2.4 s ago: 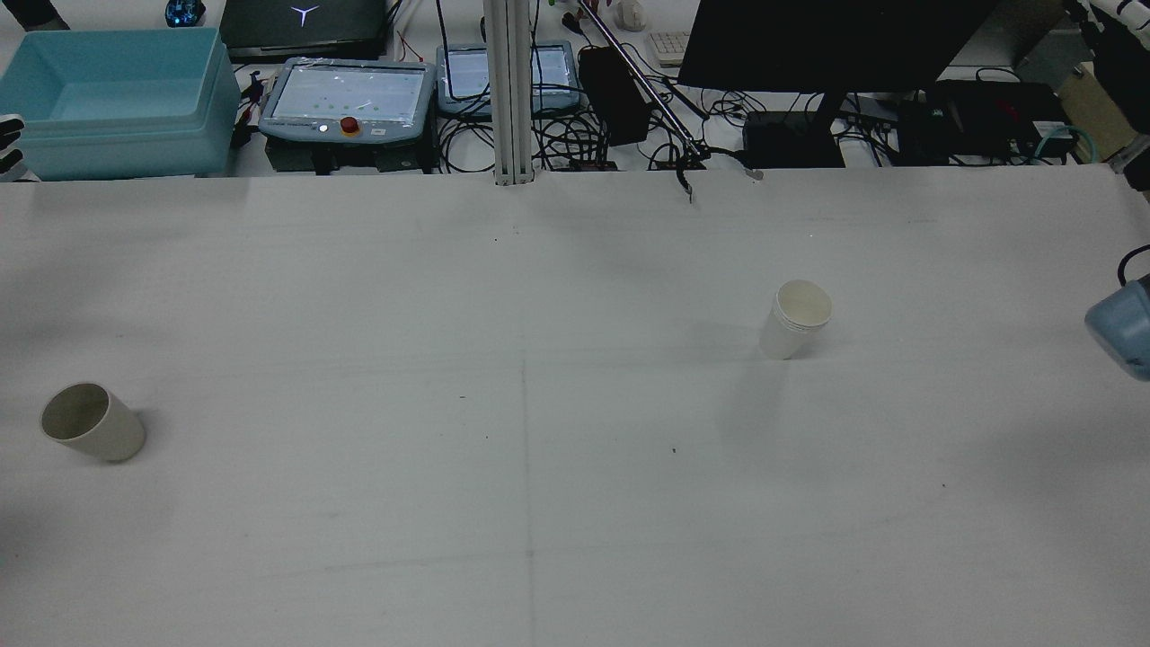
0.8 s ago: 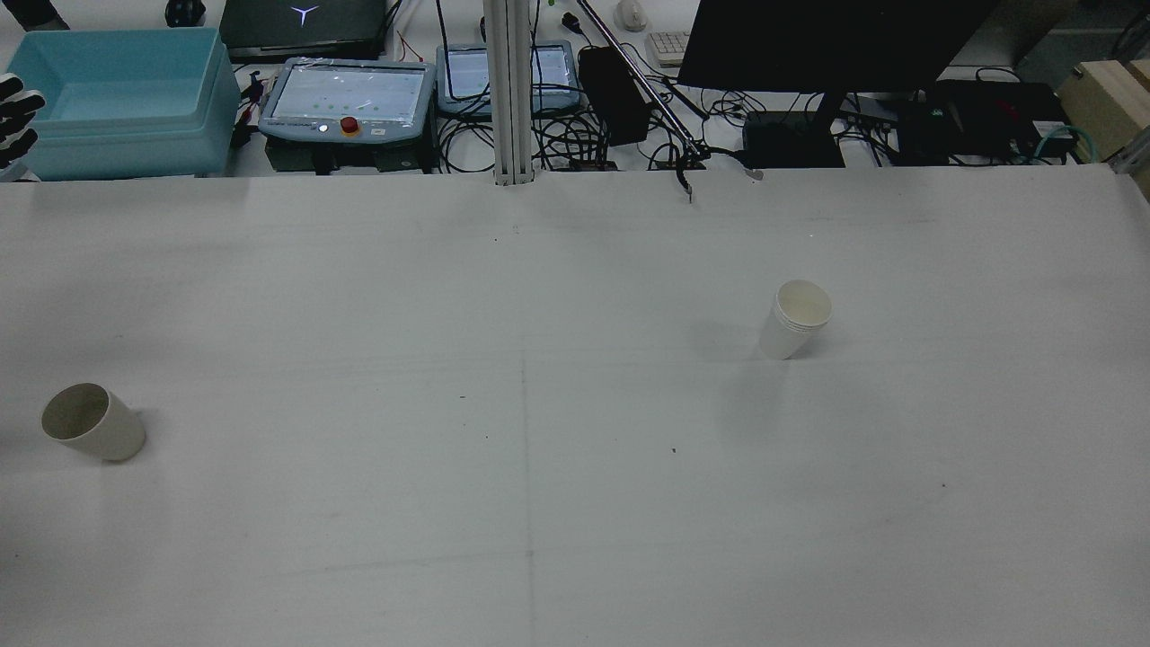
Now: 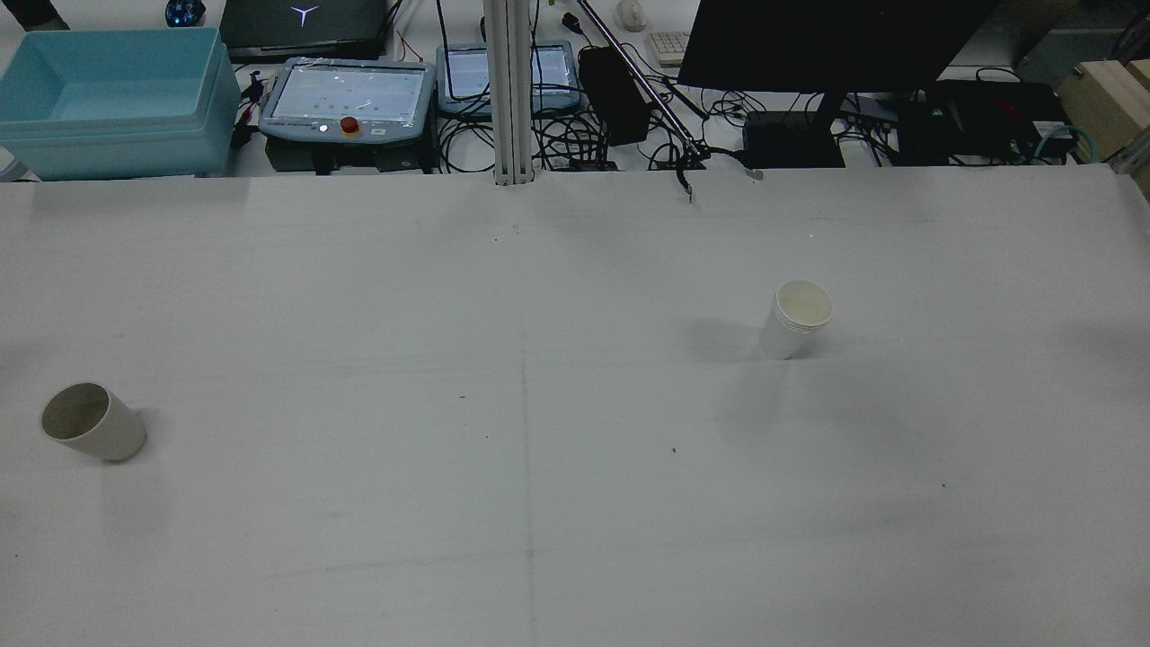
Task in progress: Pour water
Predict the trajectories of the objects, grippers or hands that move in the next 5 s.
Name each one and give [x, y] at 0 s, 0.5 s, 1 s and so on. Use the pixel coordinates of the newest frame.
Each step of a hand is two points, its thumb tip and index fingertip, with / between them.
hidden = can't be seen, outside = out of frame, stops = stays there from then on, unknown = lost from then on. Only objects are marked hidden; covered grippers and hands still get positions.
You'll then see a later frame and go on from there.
robot's left hand: outside outside outside outside outside outside outside outside [30, 431] [57, 436] [67, 436]

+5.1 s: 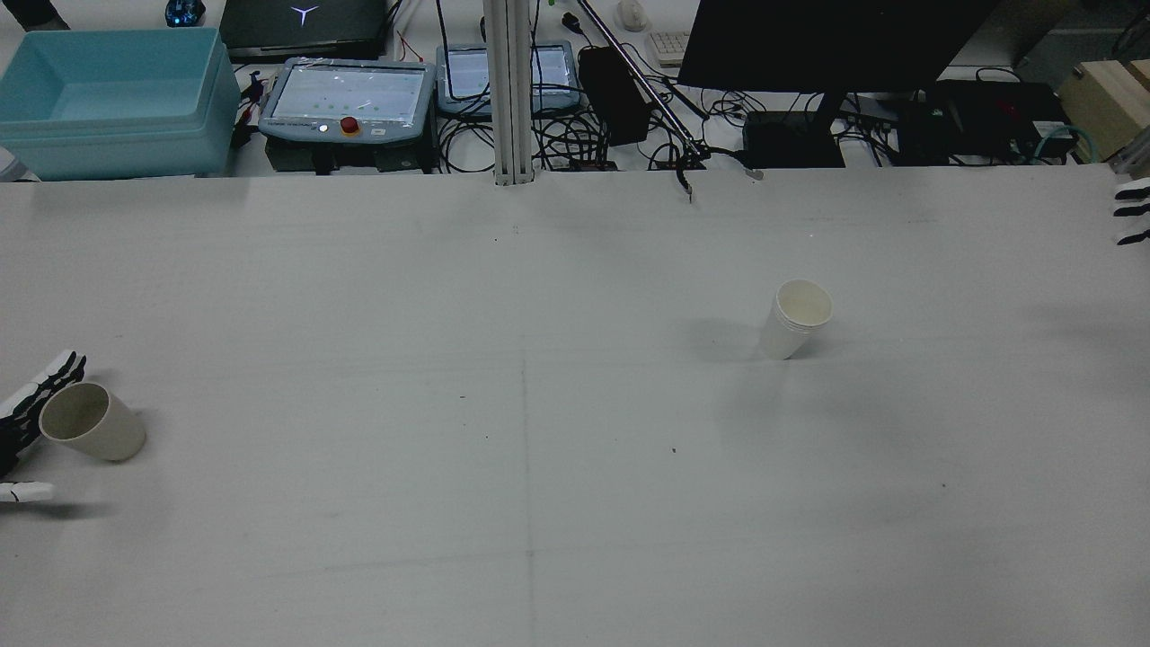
beige paper cup: [93, 422] [93, 422] [93, 422] [95, 421] [98, 419] [102, 416] [129, 391] [198, 348] [213, 334] stops
left robot hand: [52, 491]/[72, 352] [57, 469]/[67, 336] [72, 461]/[77, 326] [92, 458]/[96, 332] [109, 447]/[114, 356] [125, 436]/[132, 380] [153, 407]/[159, 362] [220, 353]/[227, 314] [233, 334]/[239, 296] stops
right robot hand: [1148, 253]/[1116, 196] [1148, 252]/[1117, 195] [1148, 251]/[1118, 193] [1148, 249]/[1119, 191] [1148, 247]/[1121, 188] [1148, 245]/[1124, 184] [1143, 241]/[1121, 178] [1114, 248]/[1077, 199] [957, 300]/[924, 229] [860, 348]/[832, 267] [835, 359]/[815, 279]

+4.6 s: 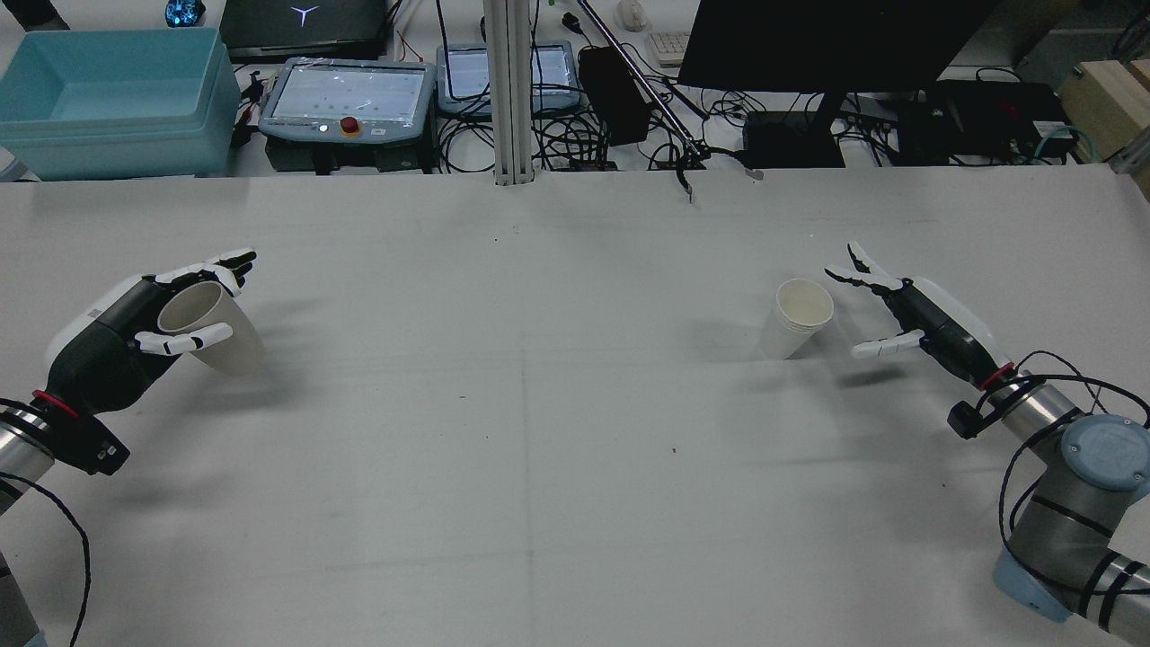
beige paper cup: [210, 329] [216, 328] [217, 329] [215, 329] [216, 329] [251, 321] [326, 302] [350, 310] [369, 319] [392, 327] [417, 345]
white paper cup: [796, 318] [796, 318] [795, 319] [793, 321] [813, 313] [924, 216] [1016, 80] [912, 17] [724, 62] [620, 154] [635, 184]
left robot hand: [230, 329]/[237, 293] [236, 329]/[241, 292] [236, 331]/[242, 293] [235, 330]/[240, 293] [235, 329]/[241, 293] [273, 322]/[278, 286] [355, 304]/[357, 267] [381, 318]/[383, 278] [401, 334]/[403, 292] [422, 346]/[428, 301] [446, 370]/[456, 323]
right robot hand: [852, 352]/[825, 271] [833, 360]/[815, 280] [802, 356]/[789, 292] [768, 347]/[754, 309] [789, 337]/[779, 310] [887, 242]/[874, 219] [972, 107]/[944, 91] [869, 40]/[851, 17] [693, 104]/[680, 39] [619, 213]/[596, 91] [633, 235]/[613, 132]

